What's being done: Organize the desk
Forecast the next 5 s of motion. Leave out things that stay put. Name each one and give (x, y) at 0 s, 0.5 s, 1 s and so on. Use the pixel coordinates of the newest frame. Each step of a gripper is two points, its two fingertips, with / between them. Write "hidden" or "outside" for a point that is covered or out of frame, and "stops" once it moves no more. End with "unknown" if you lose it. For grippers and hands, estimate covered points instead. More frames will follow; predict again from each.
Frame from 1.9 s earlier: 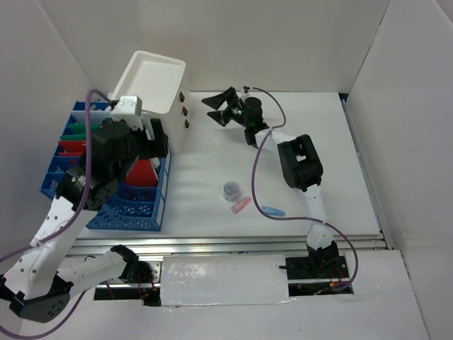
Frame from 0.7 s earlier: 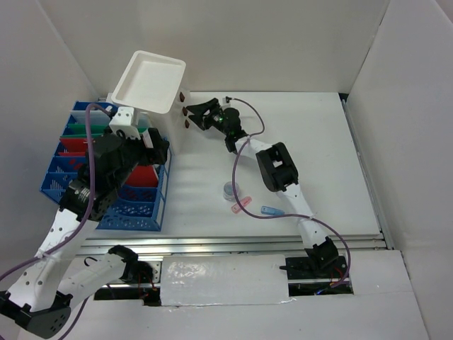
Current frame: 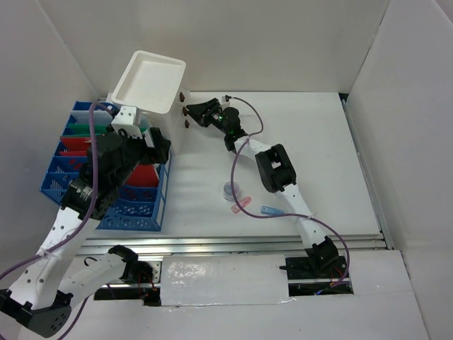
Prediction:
white middle drawer with brown handle: (170, 111) (170, 111) (170, 111) (170, 111) (170, 111) (170, 112) (175, 113) (184, 115) (193, 117) stops
robot's left gripper: (142, 138)/(170, 141) (133, 143)/(161, 145) (130, 143)/(159, 144) (129, 143)/(158, 144) (130, 143)/(159, 145) (131, 143)/(160, 146) (131, 143)/(160, 146) (131, 143)/(159, 145) (126, 142)/(155, 144) (124, 141)/(153, 143) (194, 139)/(220, 149)
robot's right gripper: (187, 106)/(188, 112) (187, 104)/(187, 107) (188, 116)/(188, 116) (188, 115)/(190, 123) (185, 105)/(186, 112) (186, 109)/(186, 109) (194, 111)/(194, 111) (205, 112)/(205, 112) (221, 112)/(224, 125) (225, 116)/(245, 122) (267, 150)/(290, 156)

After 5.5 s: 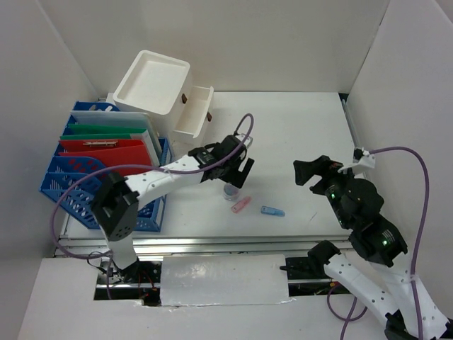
white middle drawer with brown handle: (193, 117) (193, 117) (193, 117) (193, 117) (193, 117) (192, 117) (192, 117) (192, 117) (187, 116) (179, 114) (171, 112)
small clear round jar: (231, 191) (231, 191) (233, 175) hidden hidden hidden hidden (190, 115) hidden hidden hidden
robot's left gripper: (220, 170)/(241, 181) (223, 184)/(239, 192) (222, 178)/(237, 185) (191, 91)/(209, 92) (182, 105)/(202, 107) (193, 105)/(216, 109) (227, 125)/(227, 125) (215, 117)/(215, 117) (205, 115)/(205, 115) (192, 109)/(192, 109) (187, 107)/(187, 107)
robot's right gripper: (295, 159)/(318, 165) (295, 162)/(319, 167) (295, 162)/(319, 167) (291, 163)/(315, 167) (288, 164)/(312, 167) (285, 164)/(309, 166) (285, 165)/(309, 166) (283, 167)/(307, 167) (280, 168)/(304, 167) (277, 169)/(301, 168) (275, 169)/(299, 168)

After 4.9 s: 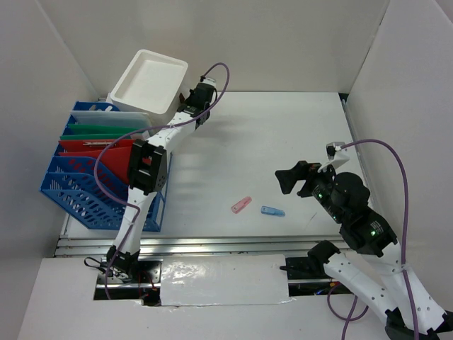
white bottom drawer with brown handle: (172, 125) (172, 125) (172, 125) (172, 125) (172, 125) (172, 125) (172, 125) (181, 127) (191, 129) stops
robot's left gripper: (187, 107)/(187, 107) (186, 109)/(200, 114) (197, 91)/(222, 97) (130, 129)/(161, 131) (117, 146)/(147, 144) (119, 145)/(149, 144) (126, 145)/(156, 146) (129, 145)/(159, 147) (129, 144)/(159, 146) (156, 144)/(182, 150) (224, 180)/(243, 192)
robot's right gripper: (276, 169)/(299, 168) (273, 168)/(297, 167) (263, 149)/(280, 157) (211, 121)/(218, 135) (189, 120)/(193, 134) (187, 122)/(189, 131) (188, 124)/(188, 126) (195, 127)/(195, 127) (216, 128)/(216, 129) (239, 105)/(244, 122) (298, 111)/(317, 121)

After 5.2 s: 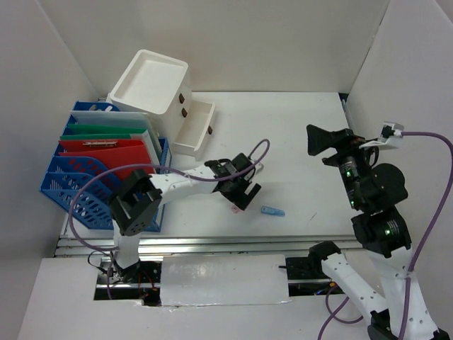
pink mini cutter: (241, 205) (238, 196) (219, 151) hidden hidden (183, 131) (183, 131) (183, 131) (183, 131) (183, 131) hidden
robot's left gripper: (228, 193)/(246, 207) (238, 199)/(247, 206) (232, 184)/(237, 187) (181, 88)/(187, 89) (183, 106)/(190, 109) (181, 113)/(202, 120) (254, 158)/(271, 173) (256, 199)/(268, 219) (271, 196)/(275, 217) (271, 208)/(272, 212) (241, 155)/(245, 160)
robot's right gripper: (309, 122)/(331, 129) (301, 134)/(324, 137) (306, 136)/(330, 139) (294, 135)/(318, 137) (293, 135)/(317, 137) (293, 135)/(317, 137) (297, 139)/(321, 140) (309, 143)/(334, 142) stops

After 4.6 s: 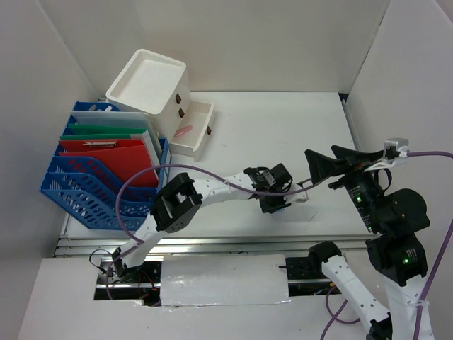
white bottom drawer with brown handle: (192, 130) (192, 130) (192, 130) (195, 130) (195, 130) (195, 130) (187, 125) stops
pink mini cutter: (183, 131) hidden hidden (183, 131) (183, 131) (183, 131) (176, 127) stops
blue mini cutter: (274, 209) hidden hidden (195, 131) (195, 131) (195, 131) (187, 125) stops
robot's left gripper: (271, 206)/(272, 212) (221, 128)/(226, 132) (198, 118)/(204, 121) (187, 114)/(207, 122) (181, 97)/(209, 100) (143, 143)/(173, 147) (130, 150)/(160, 152) (137, 145)/(166, 149) (154, 75)/(187, 79) (139, 58)/(166, 64) (145, 67)/(169, 69)
robot's right gripper: (307, 146)/(332, 142) (306, 146)/(331, 143) (304, 145)/(329, 143) (300, 143)/(325, 141) (263, 140)/(263, 140) (216, 132)/(216, 132) (203, 126)/(203, 126) (203, 135)/(203, 135) (204, 126)/(209, 135) (207, 124)/(215, 137) (206, 128)/(214, 140)

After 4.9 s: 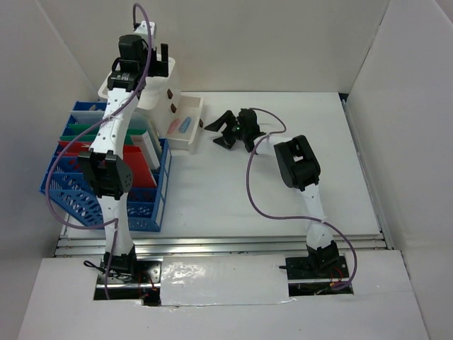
white drawer cabinet: (142, 95) (142, 95) (142, 95) (144, 96) (144, 96) (144, 96) (146, 96) (152, 96) (155, 97) (155, 98) (152, 99)
white middle drawer with brown handle: (159, 108) (159, 108) (159, 108) (160, 108) (160, 108) (160, 108) (163, 108) (169, 109) stops
white bottom drawer with brown handle: (184, 124) (184, 124) (184, 124) (185, 124) (185, 124) (183, 123) (184, 123) (184, 124) (176, 123) (174, 123) (172, 124)
robot's left gripper: (142, 61)/(166, 64) (146, 80)/(170, 83) (155, 84)/(174, 86) (165, 85)/(171, 86) (166, 85)/(171, 86) (167, 85)/(172, 86) (167, 84)/(172, 85) (177, 86)/(183, 87) (179, 86)/(184, 87) (179, 88)/(184, 88) (176, 89)/(181, 88)
robot's right gripper: (206, 128)/(214, 140) (206, 128)/(214, 139) (202, 117)/(210, 129) (202, 124)/(210, 135) (201, 122)/(208, 133) (200, 120)/(200, 120) (197, 117)/(197, 117) (204, 131)/(204, 131) (193, 124)/(193, 124) (188, 127)/(188, 127) (188, 124)/(188, 124)

